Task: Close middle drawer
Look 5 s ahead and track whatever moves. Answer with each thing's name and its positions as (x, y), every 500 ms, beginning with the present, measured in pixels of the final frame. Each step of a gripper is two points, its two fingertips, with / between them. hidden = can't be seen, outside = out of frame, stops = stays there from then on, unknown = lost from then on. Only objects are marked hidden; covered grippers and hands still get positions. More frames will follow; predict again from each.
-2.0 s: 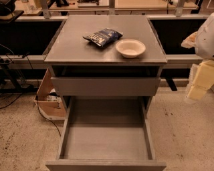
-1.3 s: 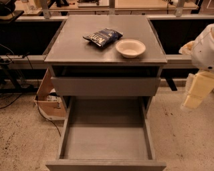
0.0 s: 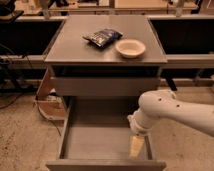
grey drawer: (106, 134) (106, 134) (106, 134) (106, 134) (106, 134) (106, 134) (106, 134) (106, 131) (106, 129) stops
robot gripper: (133, 158)/(132, 151) (131, 160)/(131, 152) (130, 164)/(129, 157) (128, 169)/(127, 163) (127, 170)/(127, 165) (127, 170)/(127, 163) (126, 168)/(126, 161) (125, 164)/(125, 157) (121, 156)/(121, 150) (115, 142)/(116, 138) (112, 140)/(112, 135)

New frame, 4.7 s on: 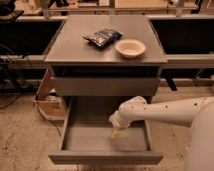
grey drawer: (106, 129) (106, 129) (106, 129) (106, 129) (106, 129) (106, 129) (106, 129) (106, 127) (106, 122) (106, 118) (106, 115)
robot gripper: (112, 138)/(113, 134) (112, 141)/(112, 135) (111, 148)/(111, 141) (111, 154)/(111, 147) (111, 160)/(111, 153) (112, 164)/(112, 157) (111, 166)/(111, 159) (108, 160)/(109, 154) (105, 149)/(106, 144) (103, 141)/(105, 136) (102, 132)/(103, 128)

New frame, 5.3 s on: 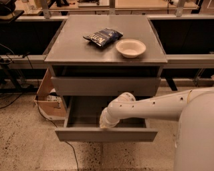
grey drawer: (106, 113) (106, 113) (106, 113) (106, 113) (106, 113) (106, 112) (106, 111) (106, 108) (106, 103) (106, 99) (106, 97)
robot gripper: (101, 127)/(103, 122) (106, 131)/(107, 127) (111, 137)/(112, 131) (114, 140)/(115, 135) (113, 141)/(115, 136) (113, 140)/(115, 135) (113, 138)/(115, 133) (111, 133)/(113, 128) (107, 124)/(108, 119) (102, 117)/(104, 113) (98, 112)/(100, 108)

